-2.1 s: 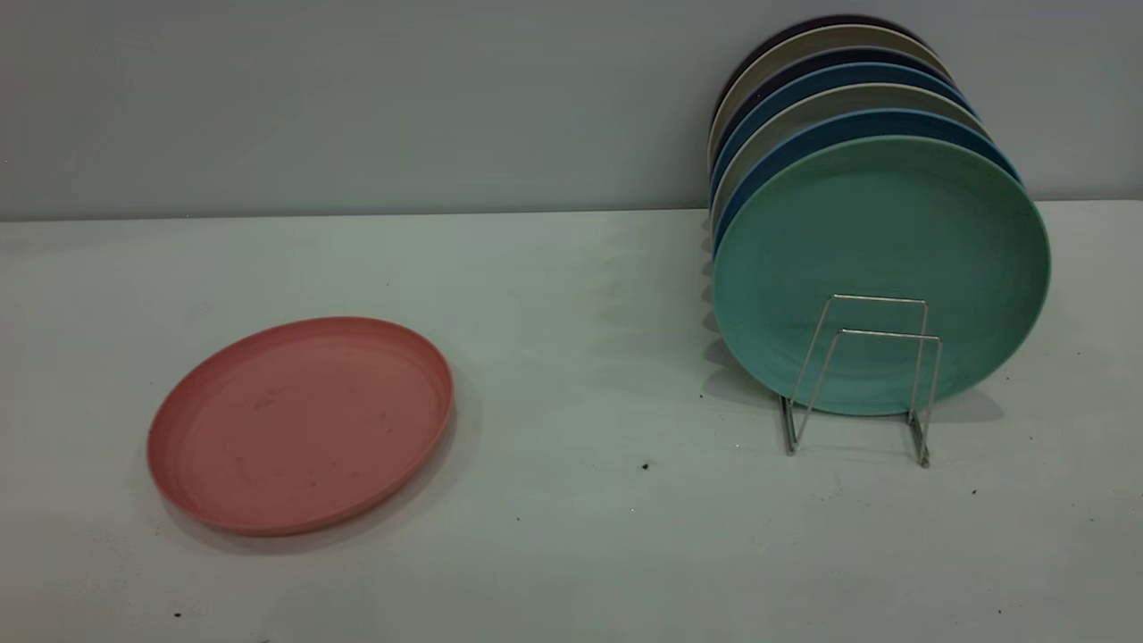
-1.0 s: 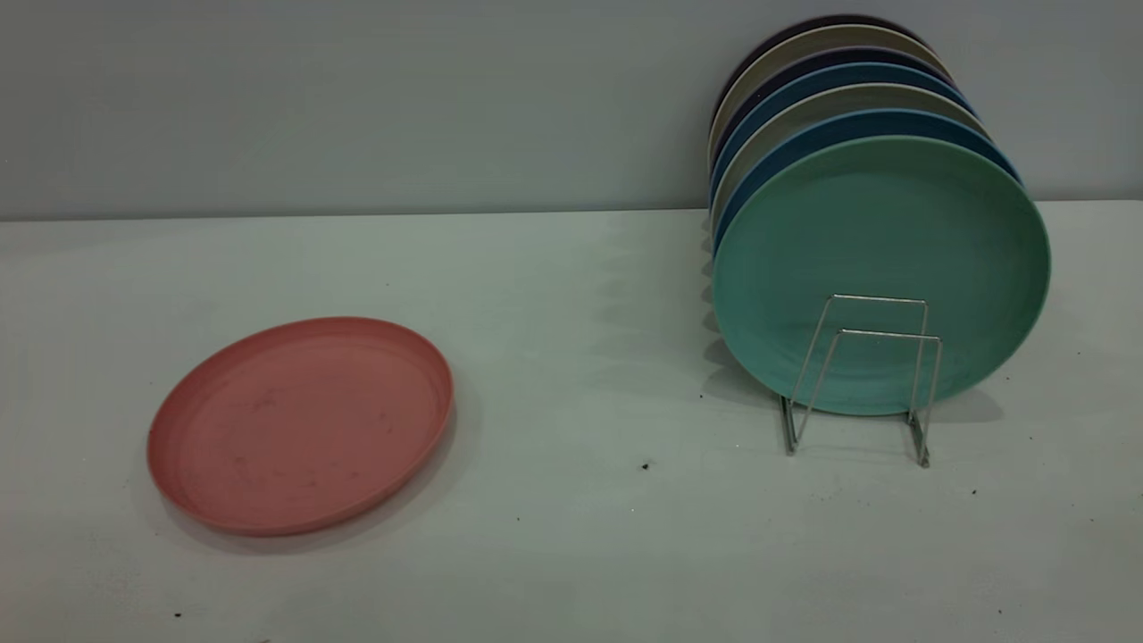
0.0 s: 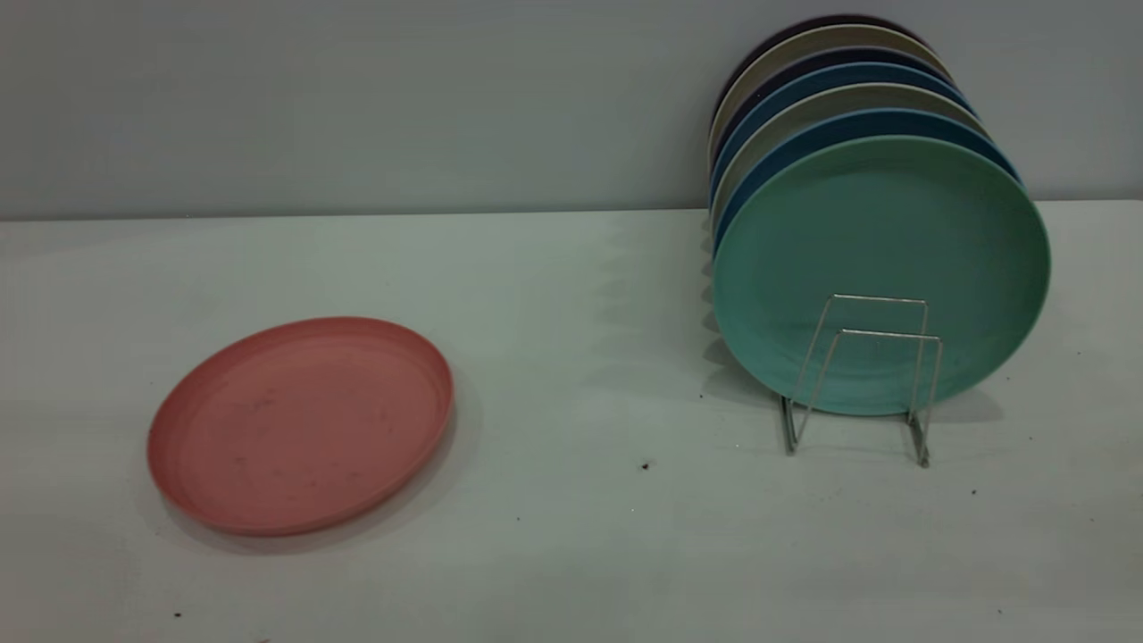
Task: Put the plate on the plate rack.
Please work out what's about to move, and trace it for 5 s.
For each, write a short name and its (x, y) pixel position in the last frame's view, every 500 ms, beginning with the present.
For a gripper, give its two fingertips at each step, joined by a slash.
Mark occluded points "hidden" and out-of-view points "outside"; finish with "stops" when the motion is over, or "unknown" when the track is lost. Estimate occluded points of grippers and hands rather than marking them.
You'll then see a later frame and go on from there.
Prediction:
pink plate: (300, 425) (300, 425) (300, 425) (300, 425) (300, 425) (300, 425) (324, 361) (362, 285) (566, 317) (715, 331) (755, 322)
robot's left gripper: outside outside (25, 376)/(105, 360) (127, 447)/(190, 421) (136, 460)/(197, 428) (159, 485)/(214, 451) (193, 455)/(196, 453) (229, 301)/(230, 300) (433, 323)/(434, 322) (588, 321)/(589, 321) (551, 313)/(553, 313)
robot's right gripper: outside outside outside outside outside outside outside (1051, 178)/(1097, 197) (896, 251)/(930, 277) (880, 272)/(913, 298) (890, 273)/(926, 295)

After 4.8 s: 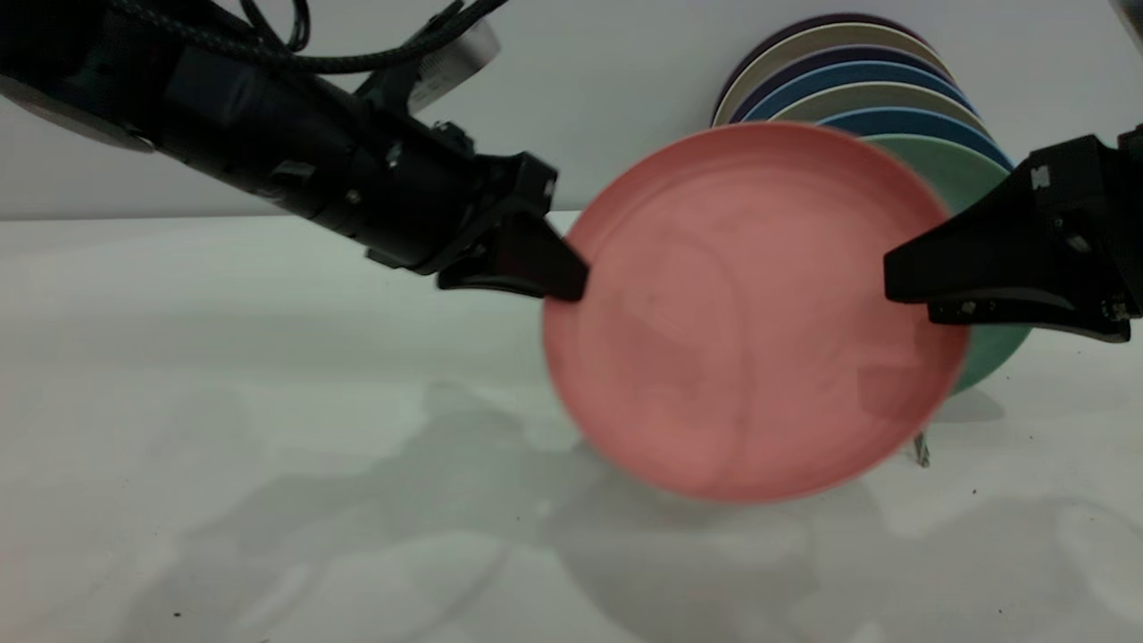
pink plate: (757, 313) (752, 333) (783, 328) (861, 309) (930, 317) (958, 203) (957, 145) (932, 186) (902, 198) (880, 251) (875, 316)
robot's left gripper: (586, 284)/(588, 284) (545, 315)/(546, 314) (596, 298)/(597, 297) (631, 234)/(634, 233) (456, 176)/(476, 159) (343, 197)/(363, 175) (343, 204)/(362, 183) (341, 206)/(361, 185) stops
robot's right gripper: (890, 281)/(925, 303) (899, 284)/(937, 305) (907, 291)/(946, 311) (902, 279)/(913, 286) (999, 279)/(1006, 271) (1051, 108)/(1052, 92) (986, 74)/(987, 59) (955, 147)/(956, 133) (935, 154)/(935, 136) (917, 195)/(916, 175) (917, 190)/(926, 168)

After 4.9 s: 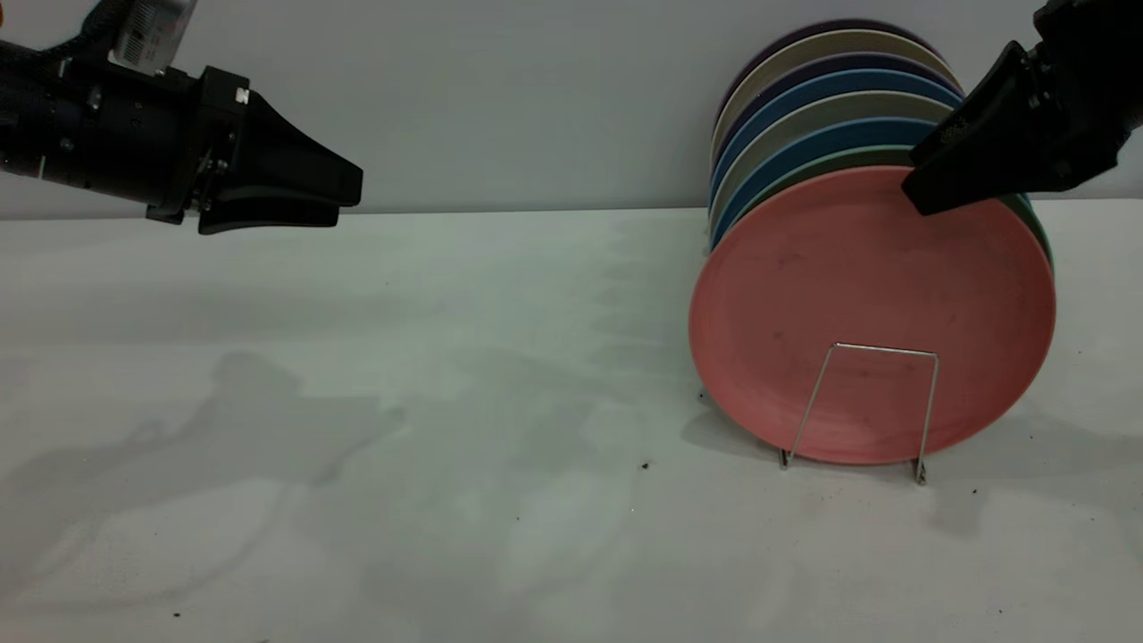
robot's left gripper: (338, 207)/(359, 187) (228, 217)/(260, 197) outside outside outside outside outside outside outside outside outside
robot's right gripper: (917, 199)/(921, 172) (1022, 83)/(1055, 103) outside outside outside outside outside outside outside outside outside

